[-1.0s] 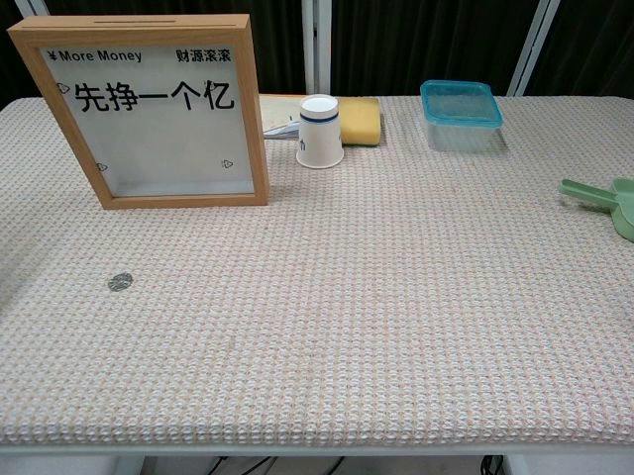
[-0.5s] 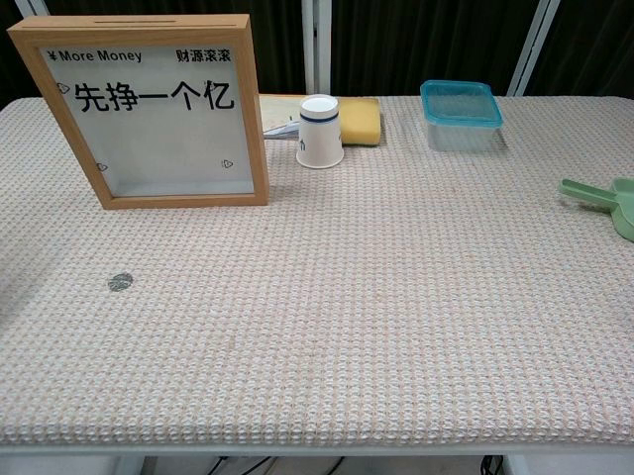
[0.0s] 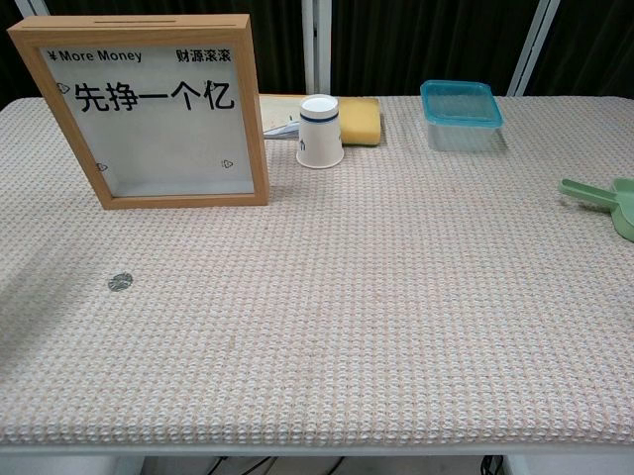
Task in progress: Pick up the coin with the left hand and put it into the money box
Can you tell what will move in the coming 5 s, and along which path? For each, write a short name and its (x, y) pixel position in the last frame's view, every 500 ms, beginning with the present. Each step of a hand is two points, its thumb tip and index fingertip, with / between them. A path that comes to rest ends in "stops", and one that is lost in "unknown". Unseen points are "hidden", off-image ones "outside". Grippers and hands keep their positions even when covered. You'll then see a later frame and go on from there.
left robot hand: outside (23, 274)/(60, 192) (80, 300)/(119, 237) (97, 305)/(126, 257) (105, 304)/(127, 267) (107, 300)/(126, 271) (108, 298)/(125, 273) (109, 294)/(125, 276) (116, 288)/(128, 274) (123, 284)/(126, 268) (126, 277)/(124, 265)

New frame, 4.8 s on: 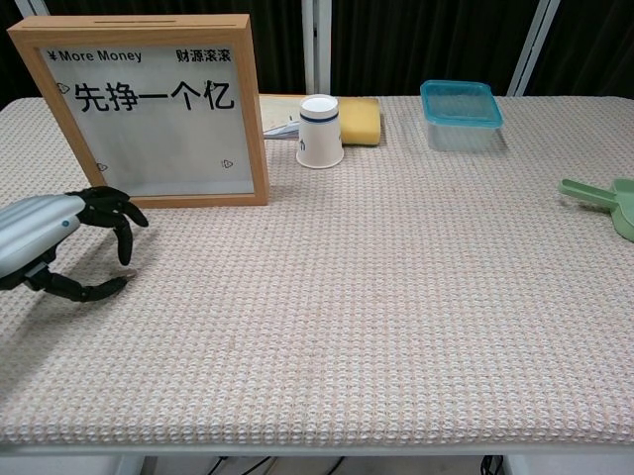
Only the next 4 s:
silver coin: (124, 274) (123, 270) (114, 259) hidden hidden hidden (121, 5) (123, 14) (123, 18)
left robot hand: (126, 280)/(126, 264) (127, 272)/(122, 267) (119, 261)/(114, 256) (28, 131)/(29, 120) outside outside (117, 3)/(124, 0) (122, 10)/(127, 5) (124, 15)/(128, 10)

